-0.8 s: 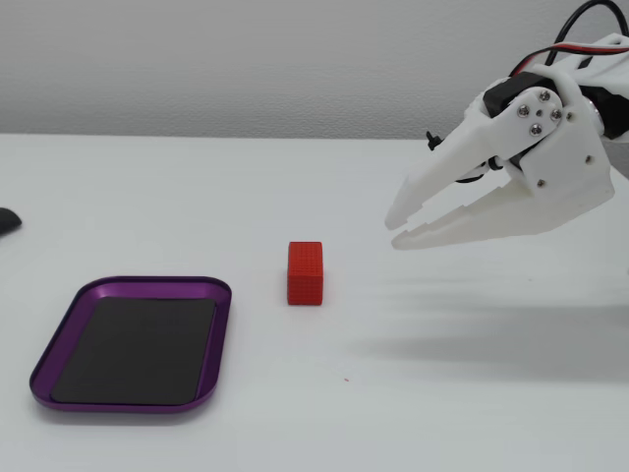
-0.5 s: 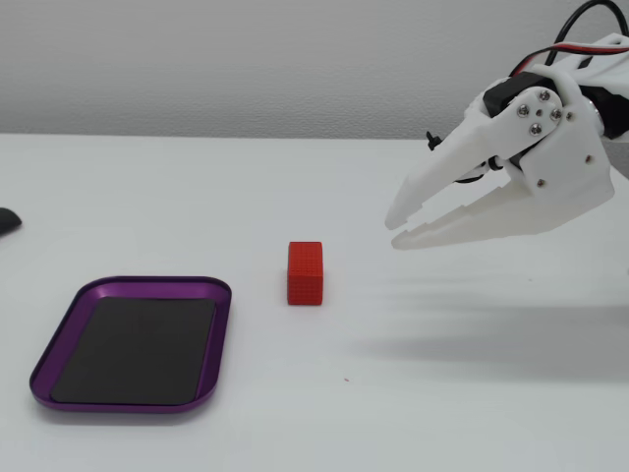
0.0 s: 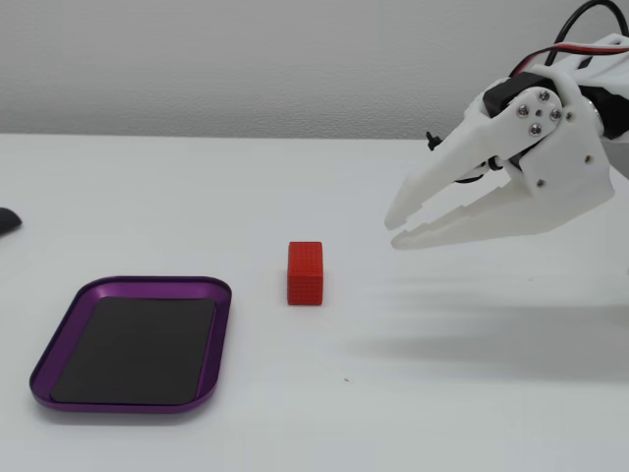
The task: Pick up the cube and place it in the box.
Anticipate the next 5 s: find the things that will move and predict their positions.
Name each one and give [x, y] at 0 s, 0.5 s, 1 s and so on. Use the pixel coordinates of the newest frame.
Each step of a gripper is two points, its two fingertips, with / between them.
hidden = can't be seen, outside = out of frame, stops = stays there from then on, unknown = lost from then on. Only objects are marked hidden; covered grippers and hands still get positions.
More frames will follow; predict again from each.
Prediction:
red block: [305, 273] [305, 273] [305, 273] [304, 273] [305, 271] [284, 131] [275, 166] [230, 238] [176, 305] [132, 359] [132, 359]
white robot gripper: [390, 226]/[394, 244] [342, 237]/[380, 257] [294, 248]/[365, 271] [256, 258]/[343, 284] [268, 272]/[323, 289] [260, 132]/[296, 159] [245, 154]/[296, 195] [209, 219]/[266, 260] [167, 283]/[226, 319] [135, 330]/[196, 361] [221, 192]/[275, 247]

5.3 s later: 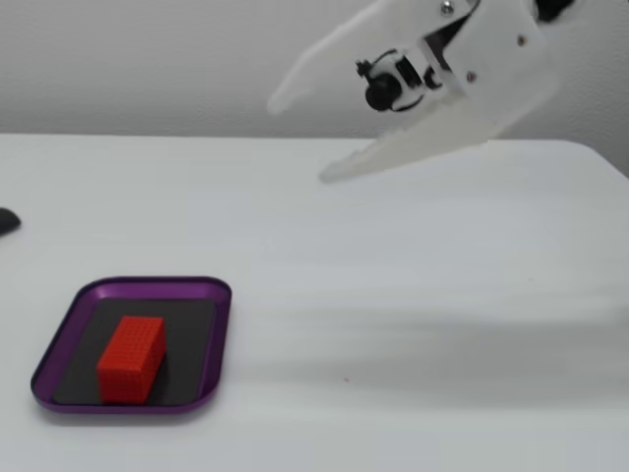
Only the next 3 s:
white robot gripper: [273, 109]/[322, 178] [348, 177]/[383, 243] [387, 217]/[395, 240] [390, 223]/[396, 242] stops

